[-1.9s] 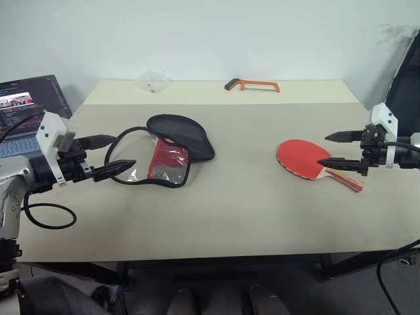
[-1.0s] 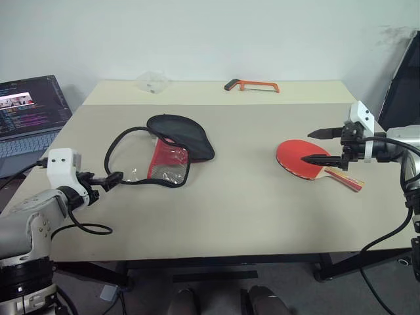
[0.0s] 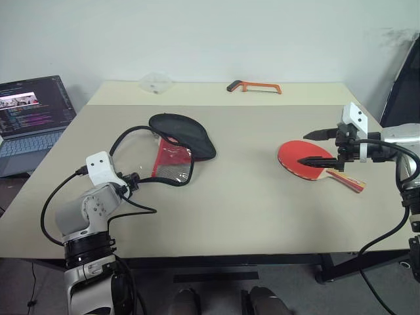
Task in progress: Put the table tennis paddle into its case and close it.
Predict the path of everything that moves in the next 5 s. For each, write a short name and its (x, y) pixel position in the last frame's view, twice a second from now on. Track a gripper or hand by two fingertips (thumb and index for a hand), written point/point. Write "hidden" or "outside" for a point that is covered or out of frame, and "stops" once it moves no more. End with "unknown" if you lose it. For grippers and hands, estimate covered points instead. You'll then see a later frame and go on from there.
red table tennis paddle: (312, 163) (315, 164) (316, 165) (320, 166) stops
red and black paddle case: (163, 149) (178, 154) (180, 152) (181, 150) (201, 153) (215, 151) (224, 144) (225, 141) (222, 140) (232, 141) (229, 142)
blue and white plush zipper charm: hidden (177, 143) (163, 150) (164, 148) (173, 147) (179, 146) hidden hidden hidden (188, 140) (188, 140)
left gripper: (139, 177)/(136, 175) (149, 173)/(146, 171) (144, 164)/(140, 162) (136, 149)/(132, 147) (158, 148)/(154, 145) (175, 144)/(171, 142) (187, 136)/(183, 135) (192, 134)/(188, 134) (192, 136)/(188, 136) (208, 139)/(203, 139) (202, 133)/(192, 134)

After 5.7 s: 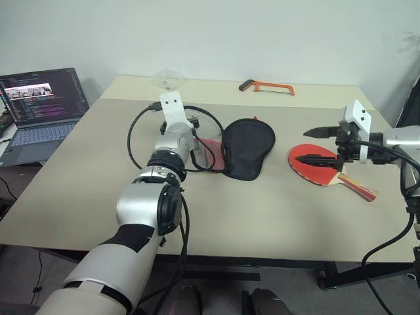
red table tennis paddle: (324, 167) (318, 166) (318, 166) (318, 166) (317, 165) (315, 164) (315, 164) (315, 164) (314, 164) (312, 163) (307, 146)
blue and white plush zipper charm: (188, 140) (180, 139) (180, 139) (179, 139) (179, 140) (180, 140) (180, 140) (180, 140) (179, 141) stops
left gripper: (194, 126)/(176, 127) (179, 128)/(164, 120) (165, 172)/(150, 149) (164, 194)/(151, 170) (167, 192)/(154, 168) (172, 191)/(158, 166) (172, 192)/(159, 167) (173, 191)/(161, 166) (183, 187)/(172, 161) (184, 188)/(174, 163) (184, 190)/(174, 164)
right gripper: (295, 158)/(303, 135) (269, 154)/(282, 141) (251, 160)/(258, 157) (240, 162)/(249, 157) (256, 161)/(259, 157) (267, 155)/(270, 152) (267, 153)/(271, 150) (279, 147)/(290, 144) (329, 161)/(346, 152) (321, 177)/(338, 166) (316, 164)/(329, 155)

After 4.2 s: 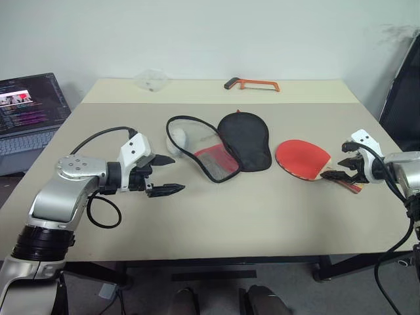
red table tennis paddle: (312, 163) (312, 163) (304, 135) (283, 109) (251, 123) (245, 134) (242, 133) (248, 135) (247, 136) (250, 136) (254, 136)
red and black paddle case: (220, 145) (220, 145) (220, 145) (219, 144) (227, 144) (222, 144) (222, 144) (226, 145) (226, 145) (229, 145) (247, 138)
blue and white plush zipper charm: (177, 141) (177, 141) (176, 141) (174, 141) (184, 140) (178, 140) (178, 140) (183, 140) (182, 140) (185, 139) (188, 138)
left gripper: (186, 186)/(175, 161) (183, 190)/(173, 164) (185, 190)/(175, 165) (186, 191)/(176, 165) (190, 196)/(178, 171) (190, 197)/(178, 172) (190, 196)/(179, 171) (186, 194)/(174, 170) (182, 183)/(173, 167) (194, 164)/(187, 156) (232, 140)/(227, 135)
right gripper: (320, 175)/(337, 163) (322, 179)/(339, 168) (312, 153)/(323, 147) (288, 131)/(294, 128) (253, 142)/(260, 140) (248, 152)/(255, 149) (245, 152)/(256, 148) (260, 138)/(278, 129) (266, 153)/(281, 134) (264, 172)/(273, 147) (275, 157)/(288, 133)

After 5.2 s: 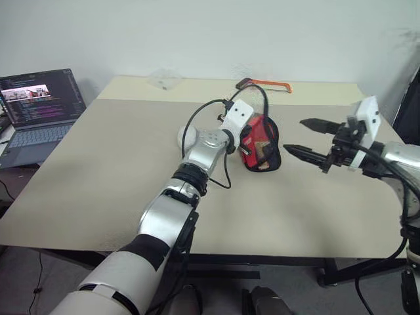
red table tennis paddle: (255, 136) (245, 136) (248, 136) (242, 136) (241, 136) (240, 137) (239, 144) (237, 171) (234, 190) (231, 198) (234, 198)
red and black paddle case: (257, 133) (246, 139) (249, 140) (243, 139) (242, 139) (242, 140) (240, 148) (239, 176) (234, 196) (232, 204) (236, 204)
blue and white plush zipper charm: (188, 138) (180, 140) (184, 139) (178, 140) (177, 140) (177, 140) (177, 141) (177, 142) (180, 148) (183, 153) (185, 151)
left gripper: (251, 129)/(247, 126) (213, 131)/(208, 126) (184, 155)/(166, 137) (181, 157)/(163, 138) (184, 160)/(166, 141) (185, 161)/(167, 142) (186, 162)/(168, 143) (185, 165)/(168, 145) (188, 165)/(172, 146) (190, 167)/(175, 146) (191, 160)/(175, 140)
right gripper: (283, 146)/(300, 121) (277, 135)/(296, 134) (269, 156)/(272, 152) (261, 156)/(265, 151) (251, 154)/(255, 148) (250, 151)/(256, 146) (249, 159)/(256, 153) (250, 189)/(255, 185) (245, 209)/(251, 205) (243, 216)/(249, 212) (282, 223)/(298, 209)

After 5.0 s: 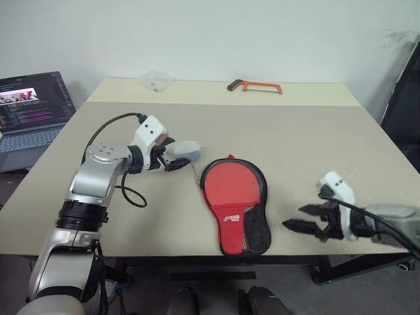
red table tennis paddle: (234, 198) (237, 198) (237, 198) (237, 198) (237, 198) (237, 198) (237, 199) (243, 201) (244, 203) (243, 206) (243, 208)
red and black paddle case: (236, 204) (240, 204) (240, 204) (240, 204) (240, 204) (240, 205) (240, 205) (245, 207) (246, 209) (245, 212) (244, 215)
blue and white plush zipper charm: (185, 151) (192, 151) (196, 152) (200, 149) (209, 141) (221, 130) (232, 121) (250, 121) (261, 127) (272, 135) (271, 139)
white round device with black spots: hidden hidden hidden hidden hidden hidden (59, 97) (98, 128) (109, 156) (100, 180) (93, 182)
left gripper: (191, 160)/(175, 140) (201, 148)/(184, 132) (208, 157)/(193, 142) (208, 151)/(196, 141) (215, 140)/(206, 135) (224, 127)/(218, 124) (234, 116)/(228, 115) (252, 116)/(246, 115) (263, 123)/(257, 121) (275, 133)/(269, 130) (275, 136)/(267, 133)
right gripper: (282, 223)/(298, 209) (225, 184)/(243, 177) (216, 192)/(232, 183) (215, 189)/(231, 181) (214, 191)/(229, 182) (213, 195)/(227, 185) (211, 200)/(225, 189) (217, 202)/(230, 192) (218, 205)/(231, 195) (216, 208)/(228, 199) (215, 210)/(227, 200)
human hand: outside outside outside outside outside outside (68, 116)/(58, 78) (100, 149)/(107, 115) (104, 177)/(126, 151) (90, 201)/(124, 175) (81, 205)/(128, 169)

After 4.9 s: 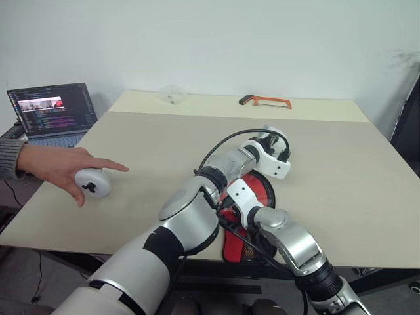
blue and white plush zipper charm: (273, 138) (263, 141) (271, 145) (275, 144) (276, 143) (277, 143) (276, 143) (274, 144) (276, 145) (293, 152) (307, 178)
left gripper: (276, 136)/(270, 133) (270, 134)/(253, 134) (239, 141)/(227, 122) (226, 165)/(214, 141) (235, 177)/(220, 159) (246, 183)/(230, 168) (255, 190)/(240, 173) (262, 190)/(247, 175) stops
right gripper: (215, 210)/(228, 200) (212, 209)/(225, 199) (225, 213)/(239, 197) (244, 176)/(258, 156) (260, 148)/(274, 138) (268, 139)/(283, 134) (265, 140)/(281, 133) (263, 143)/(279, 136) (269, 145)/(279, 140) (288, 153)/(296, 148) (306, 179)/(314, 173)
human hand: (81, 205)/(128, 169) outside outside outside outside outside outside outside outside (5, 195)/(18, 169) outside

